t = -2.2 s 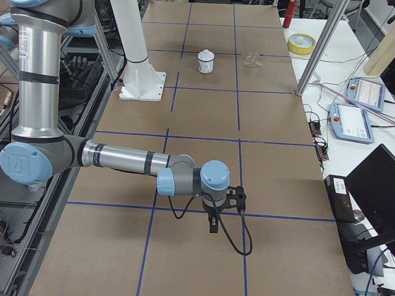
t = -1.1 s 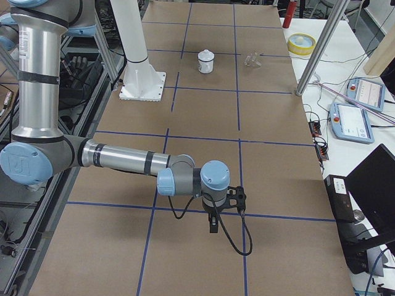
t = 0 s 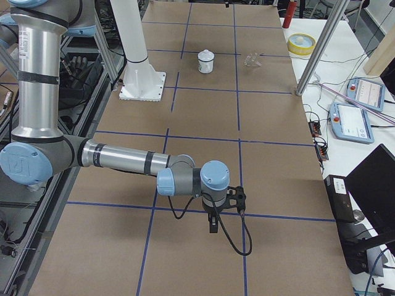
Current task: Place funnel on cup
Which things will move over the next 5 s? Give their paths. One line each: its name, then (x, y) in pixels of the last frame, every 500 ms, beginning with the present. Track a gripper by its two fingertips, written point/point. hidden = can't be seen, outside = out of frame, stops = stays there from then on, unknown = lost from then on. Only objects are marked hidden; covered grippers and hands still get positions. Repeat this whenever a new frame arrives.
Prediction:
white cup lid: (206, 55) (206, 55) (206, 55) (206, 55) (206, 55) (206, 52) (207, 47) (204, 47) (200, 50) (198, 53) (197, 55)
robot's left gripper: (230, 7)/(227, 11) (219, 31)/(219, 35) (210, 47)/(212, 53) (207, 51)/(208, 58) (205, 52)/(207, 58) (206, 55)/(207, 57) (207, 49)/(207, 52) (205, 38)/(205, 41) (200, 45)/(200, 48) (198, 52)/(198, 55) (198, 53)/(197, 55)

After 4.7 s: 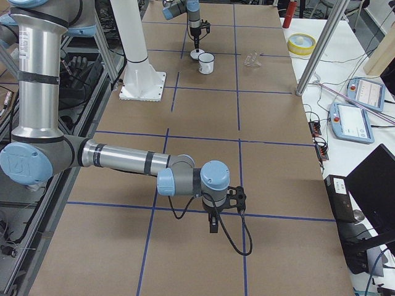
clear funnel: (252, 60) (252, 60) (252, 60) (252, 60) (252, 60) (252, 60) (252, 60) (252, 60) (250, 53) (247, 43) (231, 35)
robot's left gripper: (197, 52)/(197, 55) (198, 53)/(197, 56) (202, 46)/(203, 52) (219, 36)/(224, 38) (236, 49)/(246, 45) (247, 58)/(256, 53) (248, 61)/(257, 56) (253, 60)/(255, 58) (255, 56)/(256, 56) (253, 41)/(254, 41) (234, 33)/(235, 33)

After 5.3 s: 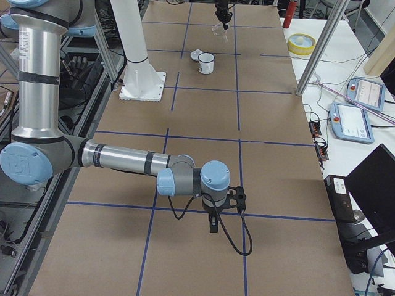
clear funnel: (220, 30) (214, 39) (209, 48) (207, 54) stops
robot's left gripper: (225, 32)/(225, 33) (213, 45)/(213, 45) (211, 56)/(212, 56) (207, 61)/(208, 61) (206, 62)/(207, 62) (206, 58)/(208, 63) (217, 38)/(216, 44) (224, 10)/(220, 16) outside/(216, 2) outside/(212, 0) outside

